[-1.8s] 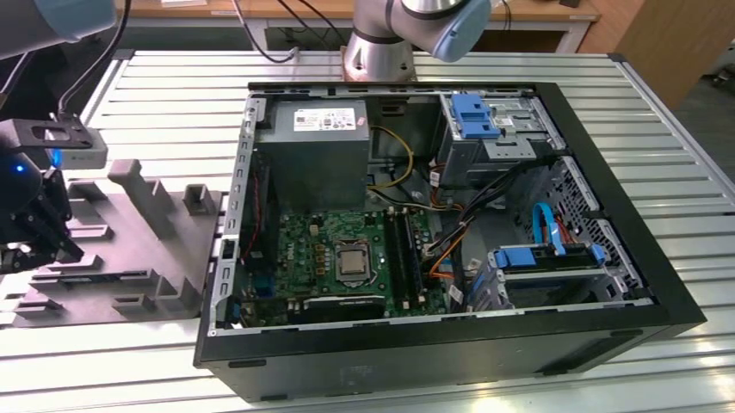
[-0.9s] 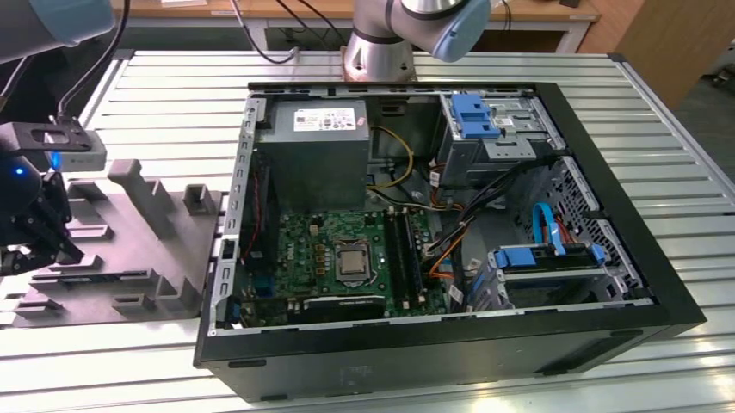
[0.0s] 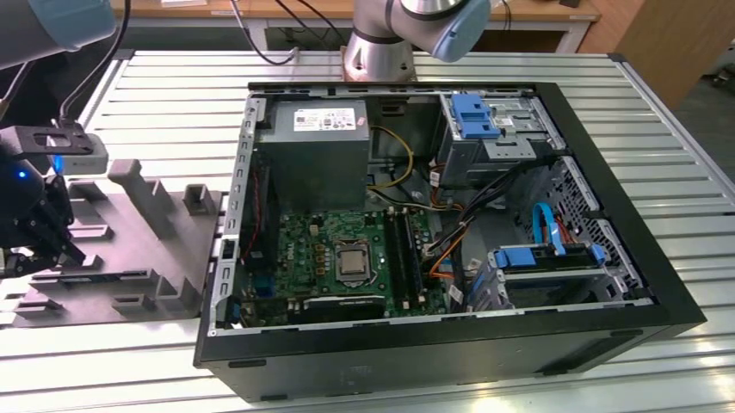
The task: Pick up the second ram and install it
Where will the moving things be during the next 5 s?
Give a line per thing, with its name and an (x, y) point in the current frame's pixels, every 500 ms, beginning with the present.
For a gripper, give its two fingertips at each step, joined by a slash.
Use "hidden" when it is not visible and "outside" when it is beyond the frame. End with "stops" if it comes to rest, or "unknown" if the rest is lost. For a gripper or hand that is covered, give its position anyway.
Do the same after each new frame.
gripper: (84, 271)/(83, 271) (84, 271)/(83, 271) (84, 268)/(83, 274) (86, 261)/(80, 281) (88, 260)/(80, 284) (88, 263)/(81, 287) (89, 266)/(82, 290) (92, 269)/(84, 293) stops

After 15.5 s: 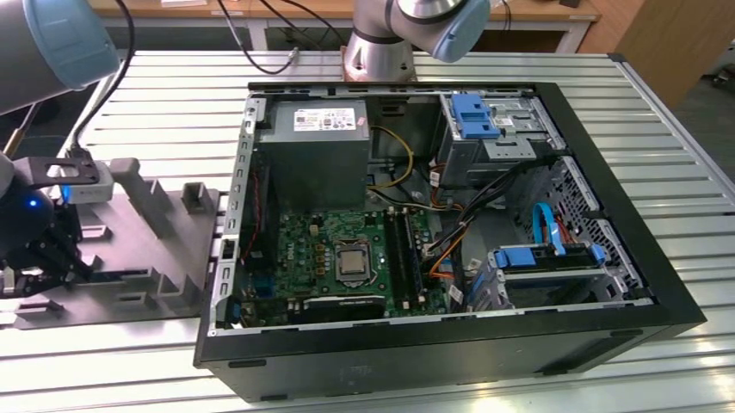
RAM stick: (90, 278) (86, 274) (82, 270) (76, 264) (67, 255) (59, 247) (48, 236) (37, 226) (26, 213) (17, 200) (9, 187)
gripper: (92, 284)/(91, 287) (88, 281)/(87, 284) (82, 277)/(81, 279) (75, 271)/(74, 274) (66, 264)/(65, 267) (55, 255)/(54, 258) (43, 245)/(42, 248) (32, 235)/(30, 238) (21, 224)/(20, 227) (11, 213)/(9, 216) (0, 201)/outside

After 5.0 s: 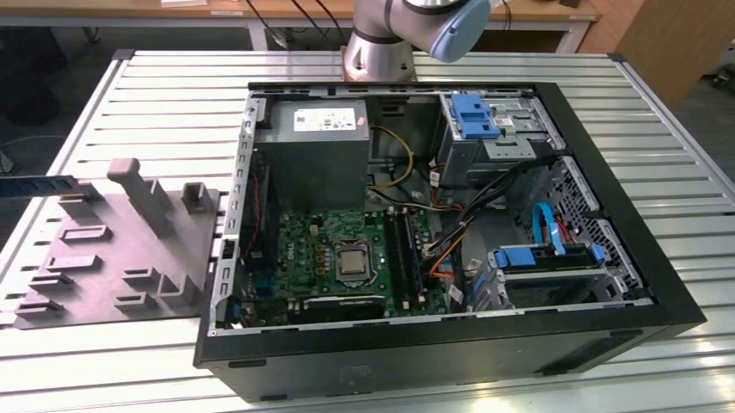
RAM stick: (9, 187) (5, 177) (3, 167) (2, 160) (1, 156) (1, 155) (2, 155) (14, 155) (32, 155) (50, 155) (66, 154)
gripper: (0, 201)/outside outside outside outside outside outside outside (2, 169)/(0, 173) (24, 168)/(22, 172) (45, 168)/(43, 171) (64, 167)/(62, 170)

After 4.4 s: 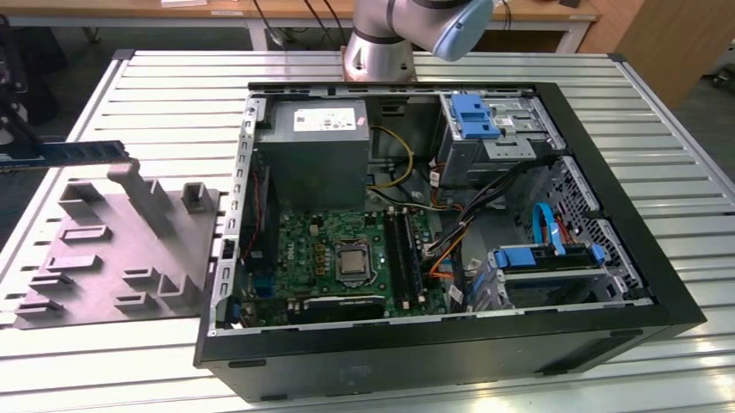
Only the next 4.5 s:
RAM stick: (47, 155) (63, 154) (79, 154) (94, 153) (109, 153) (122, 152) (134, 151) (147, 150) (161, 150) (177, 148)
gripper: (40, 168)/(38, 171) (60, 167)/(59, 170) (75, 166)/(74, 170) (89, 166)/(87, 169) (103, 165)/(102, 168) (116, 164)/(114, 167) (128, 163)/(127, 166) (139, 162)/(138, 166) (153, 161)/(152, 165) (169, 160)/(169, 163)

